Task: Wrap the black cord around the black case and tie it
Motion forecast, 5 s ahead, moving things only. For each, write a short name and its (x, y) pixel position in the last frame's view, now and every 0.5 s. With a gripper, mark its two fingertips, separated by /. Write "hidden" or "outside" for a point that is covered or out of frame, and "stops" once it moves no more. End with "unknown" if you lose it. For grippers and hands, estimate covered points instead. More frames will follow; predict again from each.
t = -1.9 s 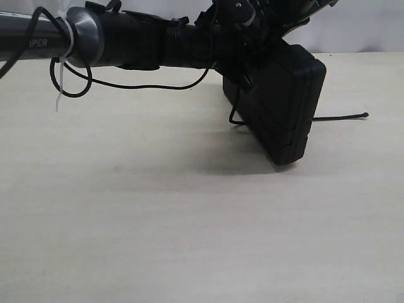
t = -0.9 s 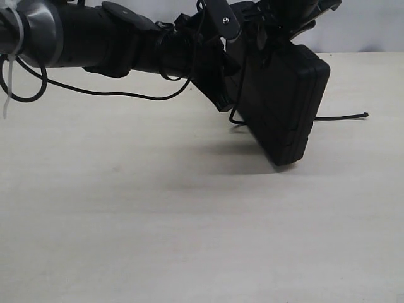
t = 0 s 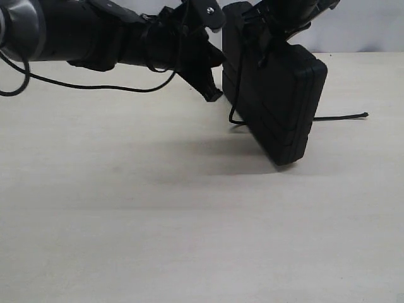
black case: (274, 88) (251, 90) (241, 133) (241, 133) (241, 133) (241, 133) (241, 133) (241, 133) (241, 133) (241, 133) (233, 132)
black cord: (268, 107) (260, 110) (244, 121) (244, 121) (244, 122) (244, 119) (243, 116) (245, 115) (250, 115) (255, 116) (255, 117)
robot's left gripper: (223, 58)/(223, 58) (155, 23)/(155, 23) (156, 33)/(156, 33) (152, 80)/(152, 80) (88, 66)/(88, 66) (89, 67)/(89, 67) (90, 68)/(90, 68) (92, 67)/(92, 67) (98, 71)/(98, 71) (139, 89)/(139, 89) (140, 88)/(140, 88)
robot's right gripper: (259, 49)/(271, 46) (225, 68)/(238, 63) (207, 97)/(227, 90) (207, 96)/(227, 88) (191, 107)/(209, 101) (204, 103)/(223, 96) (205, 108)/(207, 108) (207, 66)/(209, 65) (244, 54)/(246, 53) (258, 70)/(287, 58) (309, 117)/(311, 117)

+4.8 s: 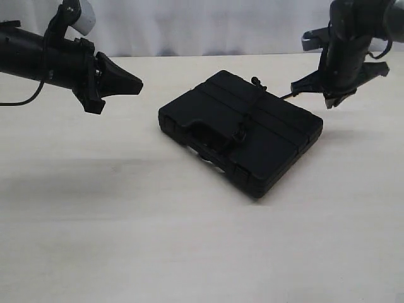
black case: (241, 133) (221, 130) (202, 127) (194, 126) stops
black cord: (258, 116) (250, 118) (243, 120) stops
robot's left gripper: (140, 88)/(140, 88) (139, 87)/(139, 87) (149, 85)/(150, 89) (178, 57)/(190, 78) (80, 1)/(81, 1) (133, 30)/(133, 30) (157, 84)/(157, 96) (209, 85)/(210, 113) (210, 99)/(210, 100) (211, 104)/(211, 106) (211, 104)/(211, 106)
robot's right gripper: (327, 104)/(331, 103) (274, 145)/(276, 145) (278, 121)/(280, 121) (311, 131)/(314, 130) (318, 106)/(320, 105) (313, 105)/(315, 105) (312, 103)/(315, 103) (343, 121)/(345, 121) (383, 130)/outside (353, 141)/(370, 155) (351, 131)/(363, 142)

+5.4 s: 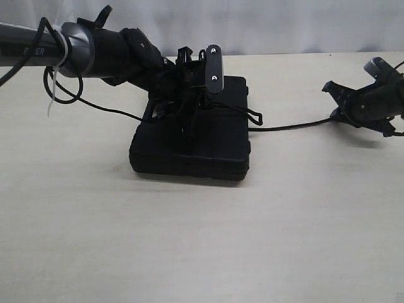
black case: (194, 126) (194, 126) (194, 126) (194, 126) (194, 126) (194, 126) (194, 126) (194, 126) (193, 126) (187, 127) (182, 127)
black cord: (239, 119) (231, 117) (225, 115) (231, 111) (231, 110) (228, 110) (221, 109) (221, 109) (220, 108) (214, 106) (208, 104)
robot's left gripper: (211, 104)/(211, 106) (211, 103)/(211, 104) (208, 85)/(208, 86) (201, 82)/(201, 83) (200, 80)/(200, 81) (199, 79)/(200, 80) (199, 78)/(199, 79) (199, 78)/(199, 79) (198, 77)/(199, 78) (212, 76)/(213, 76) (215, 76)/(216, 77)
robot's right gripper: (329, 124)/(335, 127) (311, 122)/(312, 123) (269, 123)/(271, 123) (284, 108)/(287, 108) (321, 122)/(344, 132) (295, 125)/(309, 132) (282, 128)/(284, 128) (286, 129)/(288, 129) (289, 116)/(291, 115) (265, 117)/(267, 116) (240, 128)/(242, 127)

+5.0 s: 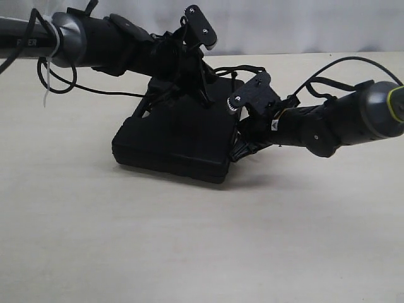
robot's left gripper: (215, 76)/(216, 77) (219, 81)/(219, 82) (226, 97)/(226, 98) (213, 79)/(213, 80) (217, 70)/(217, 71) (212, 63)/(213, 64) (218, 63)/(218, 64) (223, 67)/(223, 68) (221, 71)/(221, 72) (209, 61)/(209, 62) (213, 72)/(213, 74)
robot's right gripper: (240, 128)/(242, 127) (240, 128)/(242, 126) (239, 126)/(240, 124) (241, 132)/(242, 130) (246, 122)/(247, 120) (254, 116)/(255, 114) (250, 130)/(251, 128) (254, 111)/(255, 109) (268, 105)/(269, 104) (259, 106)/(261, 105) (260, 99)/(262, 98)

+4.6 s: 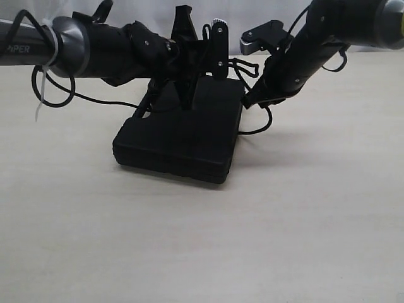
black case: (183, 126) (183, 126) (183, 126) (183, 126) (183, 126) (183, 126) (183, 126) (183, 126) (183, 126) (181, 124) (162, 120)
black cord: (208, 99) (207, 101) (206, 103) (205, 105) (204, 104) (203, 103) (202, 102) (202, 101) (203, 99) (207, 103) (194, 94)
robot's left gripper: (209, 61)/(209, 62) (214, 79)/(214, 81) (217, 92)/(214, 108) (215, 52)/(217, 86) (203, 35)/(217, 64) (218, 57)/(219, 57) (211, 43)/(229, 45) (221, 48)/(226, 49) (229, 45)/(230, 45) (237, 7)/(238, 7) outside
robot's right gripper: (260, 104)/(262, 103) (253, 98)/(255, 97) (244, 95)/(246, 94) (244, 95)/(246, 94) (243, 93)/(245, 92) (240, 91)/(241, 91) (238, 91)/(240, 90) (232, 89)/(234, 88) (228, 91)/(238, 86) (241, 78)/(260, 68) (243, 76)/(262, 66)

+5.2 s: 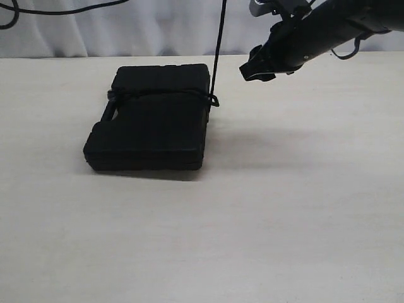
black case: (153, 119) (148, 123) (148, 123) (148, 123) (148, 123) (157, 126) (159, 124) (163, 123) stops
black cord: (186, 90) (183, 95) (186, 95) (188, 98) (202, 100) (212, 102) (217, 103) (226, 106) (231, 110) stops
robot's left gripper: outside outside outside (237, 2)/(238, 8) (196, 67)/(193, 88) (183, 107)/(181, 115) (154, 101)/(154, 101) (147, 99)/(147, 99) (161, 16)/(161, 16) outside outside
robot's right gripper: (243, 76)/(262, 66) (228, 72)/(246, 62) (209, 56)/(228, 48) (218, 58)/(220, 58) (269, 44)/(271, 44) (275, 41)/(277, 41) (287, 45)/(288, 45) (353, 109)/(383, 109) (375, 49)/(377, 49) outside outside

